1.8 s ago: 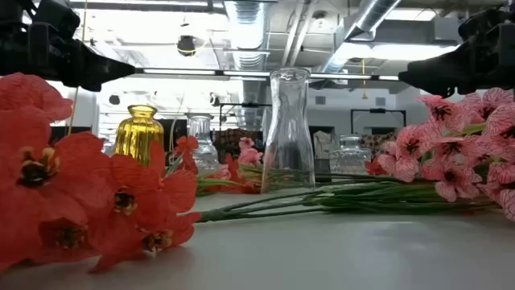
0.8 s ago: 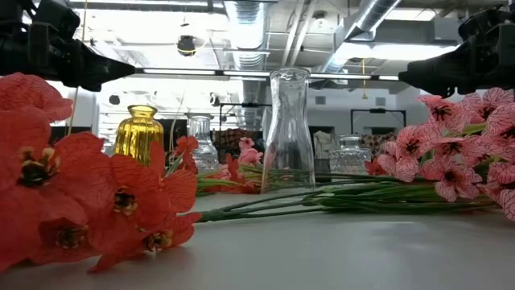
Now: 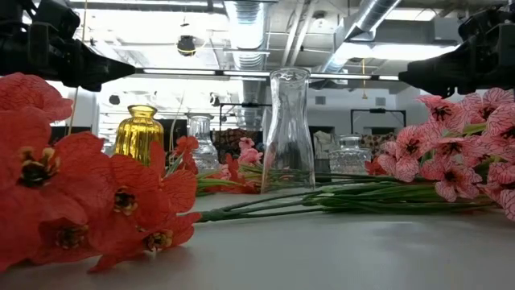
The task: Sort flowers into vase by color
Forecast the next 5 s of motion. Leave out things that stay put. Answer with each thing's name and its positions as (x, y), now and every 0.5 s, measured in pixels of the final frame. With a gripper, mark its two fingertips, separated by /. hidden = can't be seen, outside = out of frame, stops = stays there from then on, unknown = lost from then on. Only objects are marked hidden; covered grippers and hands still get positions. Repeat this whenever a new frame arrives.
robot's right gripper: (406, 72)/(398, 82) (406, 72)/(398, 82) (406, 67)/(398, 86) (421, 13)/(408, 40) outside/(407, 11) (505, 55)/outside outside outside outside outside outside

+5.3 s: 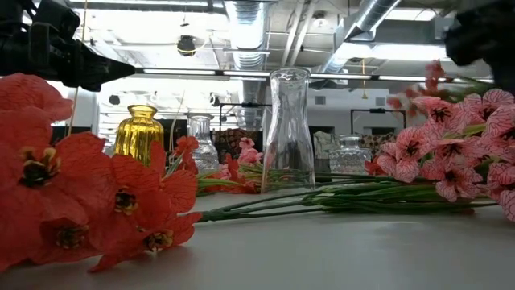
orange flower bunch: (460, 95) (452, 69) (489, 85) hidden hidden (357, 14) (348, 28) (332, 50) (328, 64) (328, 68) (326, 75)
robot's right gripper: (494, 111)/(498, 114) (448, 75)/(450, 79) outside outside outside/(448, 5) outside (337, 21)/(338, 24) (326, 46)/(327, 47) (319, 62)/(320, 64) (321, 64)/(323, 68) (356, 80)/(356, 84)

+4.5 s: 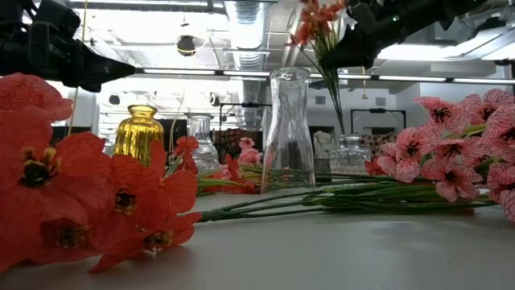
orange flower bunch: (328, 68) (326, 75) (323, 83) (321, 89) stops
robot's left gripper: (135, 71)/(135, 71) (136, 68)/(136, 68) (134, 49)/(136, 39) (149, 59)/(157, 52) (182, 92)/(190, 85) (210, 135)/(218, 128) (211, 156)/(219, 150) (208, 161)/(216, 158) (211, 162)/(219, 159) (213, 162)/(221, 159) (209, 168)/(218, 166)
robot's right gripper: (321, 64)/(323, 68) (356, 80)/(356, 84) (366, 63)/(365, 69) stops

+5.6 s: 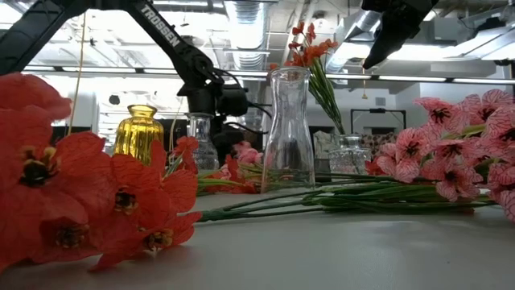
small pink flower bunch: (234, 163) (234, 161) (230, 135) (221, 81) (213, 34) (214, 41) (212, 53) (208, 66) (205, 69) (205, 79) (207, 81)
robot's left gripper: (208, 179)/(216, 179) (214, 174)/(214, 174) (217, 139)/(217, 139) (208, 60)/(208, 60) (213, 21)/(213, 21) (211, 27)/(211, 27) (210, 45)/(211, 45) (195, 73)/(198, 66) (165, 71)/(167, 65) (139, 56)/(141, 48) (136, 57)/(138, 49)
robot's right gripper: (367, 63)/(366, 69) (367, 63)/(366, 69) (367, 63)/(366, 69) (367, 63)/(366, 69) (367, 63)/(366, 69) (367, 63)/(366, 69) (367, 63)/(366, 69) (367, 62)/(367, 69) (368, 55)/(368, 66) (360, 78)/(361, 89) (349, 125)/(354, 131)

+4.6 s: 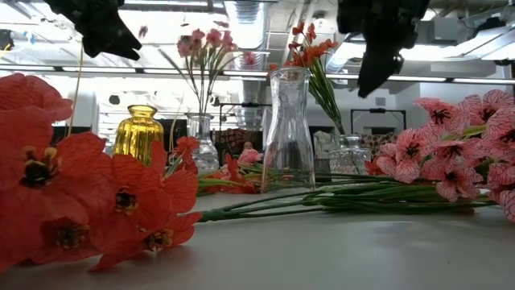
long-stemmed pink flower bunch: (302, 173) (302, 173) (302, 173) (301, 173) (298, 171) (293, 164) (290, 126) (284, 69) (274, 13) (289, 0) (291, 0)
veined pink flower bunch: (455, 155) (455, 155) (455, 155) (455, 155) (458, 149) (465, 136) (478, 130) (487, 136) (489, 155) stops
robot's left gripper: (137, 56)/(139, 48) (136, 57)/(138, 49) (136, 58)/(137, 50) (134, 59)/(136, 52) (134, 59)/(136, 52) (134, 59)/(136, 52) (134, 59)/(136, 52) (135, 58)/(137, 51) (143, 43)/(143, 31) (171, 6)/outside outside
robot's right gripper: (359, 85)/(361, 96) (344, 131)/(349, 137) (341, 162)/(348, 166) (344, 178)/(350, 179) (349, 179)/(351, 180) (351, 175)/(352, 176) (342, 118)/(343, 119) (331, 67)/(332, 69) (302, 13)/(303, 16) outside outside

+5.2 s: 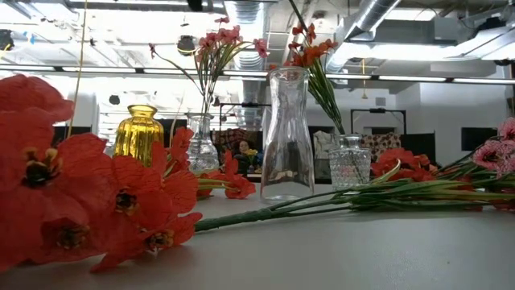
long-stemmed pink flower bunch: (291, 0) (291, 0) (290, 0) (286, 0) (236, 1) (208, 7) (204, 26) (196, 45) (190, 57) (188, 60) (187, 62)
robot's left gripper: outside outside outside outside outside (208, 9)/(208, 9) (217, 32)/(217, 32) (201, 59)/(201, 59) (196, 66)/(198, 65) (176, 62)/(182, 56) (150, 57)/(152, 50)
robot's right gripper: outside outside outside outside outside outside outside outside outside outside outside/(335, 7)

